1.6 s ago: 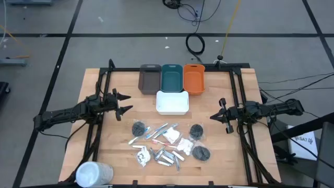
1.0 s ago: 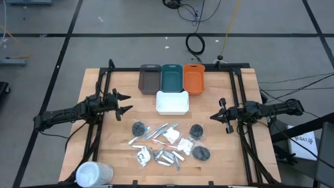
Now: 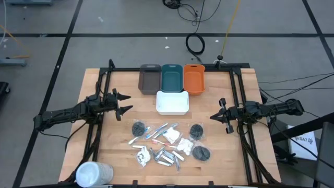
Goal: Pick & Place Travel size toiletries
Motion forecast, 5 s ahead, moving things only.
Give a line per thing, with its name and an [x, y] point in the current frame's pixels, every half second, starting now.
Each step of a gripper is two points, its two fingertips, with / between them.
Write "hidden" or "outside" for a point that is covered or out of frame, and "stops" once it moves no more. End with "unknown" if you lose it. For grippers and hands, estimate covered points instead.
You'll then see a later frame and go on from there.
robot's right gripper: [211, 117]/[211, 117] [211, 117]/[211, 117] [211, 117]/[211, 117] [211, 117]/[211, 117] [211, 117]/[211, 117] [212, 114]/[212, 114] [201, 122]/[200, 117] [194, 132]/[193, 122] [196, 134]/[195, 125] [196, 133]/[196, 126] [196, 131]/[196, 128]

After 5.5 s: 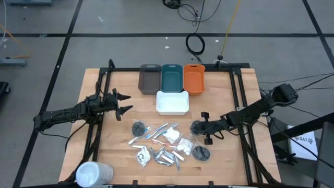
bagged black round pad: [197, 128] [197, 128] [196, 128] [194, 127] [194, 126] [192, 126] [192, 125] [191, 123] [190, 112] [190, 95] [192, 83]
robot's right gripper: [194, 131]/[194, 130] [194, 135]/[193, 125] [194, 133]/[194, 123] [193, 131]/[192, 126] [191, 131]/[191, 130] [190, 131]/[190, 131] [189, 130]/[189, 130] [190, 129]/[190, 129] [187, 116]/[187, 116] [189, 90]/[189, 90] [189, 74]/[189, 74]

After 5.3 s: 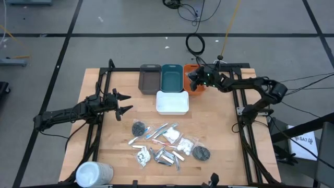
bagged black round pad: [201, 152] [201, 152] [201, 152] [201, 152] [201, 152] [201, 152] [202, 140] [203, 125] [205, 122] stops
bag of white cotton balls: [185, 146] [185, 146] [185, 146] [185, 146] [185, 146] [185, 146] [185, 142] [185, 136] stops
robot's right gripper: [189, 75]/[189, 75] [189, 75]/[189, 75] [188, 76]/[190, 74] [183, 89]/[183, 86] [191, 130]/[190, 124] [199, 154]/[199, 145] [204, 152]/[205, 144] [205, 127]/[208, 120] [205, 127]/[208, 119] [205, 134]/[206, 126] [206, 130]/[207, 125]

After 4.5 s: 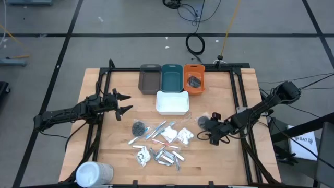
bagged black round pad: [204, 122] [204, 121] [205, 122] [205, 122] [198, 126] [194, 123] [192, 99] [197, 74] [194, 79] [192, 84] [192, 84]
robot's right gripper: [205, 134]/[206, 126] [206, 130]/[207, 125] [206, 128]/[206, 128] [203, 130]/[203, 130] [200, 130]/[200, 130] [199, 128]/[199, 128] [194, 105]/[194, 105] [199, 77]/[199, 77] [195, 78]/[195, 78] [194, 78]/[196, 76] [188, 88]/[189, 82]

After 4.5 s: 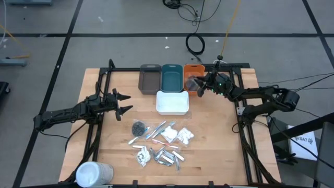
robot's left gripper: [132, 97]/[133, 106] [132, 97]/[133, 106] [132, 97]/[133, 106] [132, 97]/[133, 106] [132, 97]/[133, 106] [132, 97]/[133, 105] [132, 98]/[132, 104] [140, 110]/[142, 116] [138, 125]/[144, 130] [137, 127]/[143, 130] [144, 128]/[144, 128]
robot's right gripper: [194, 78]/[196, 76] [188, 88]/[189, 82] [188, 122]/[186, 116] [201, 136]/[198, 132] [207, 121]/[207, 117] [211, 114]/[211, 111] stops

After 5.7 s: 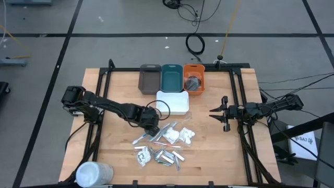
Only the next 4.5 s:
bagged black round pad: [151, 129] [168, 120] [182, 121] [185, 126] [188, 126] [188, 126] [188, 127] [188, 128] [193, 122] [197, 118]
robot's left gripper: [152, 124]/[152, 124] [169, 112]/[169, 112] [181, 125]/[181, 125] [188, 119]/[188, 119] [188, 124]/[188, 124] [188, 124]/[188, 124] [188, 124]/[188, 124] [195, 119]/[193, 121] [178, 91]/[178, 99] [161, 97]/[161, 104]
robot's right gripper: [210, 114]/[210, 111] [210, 112]/[210, 109] [209, 112]/[209, 108] [201, 115]/[202, 107] [194, 123]/[194, 114] [191, 126]/[191, 118] [192, 125]/[191, 124] [193, 128]/[192, 127] [200, 121]/[199, 120] [203, 116]/[203, 116]

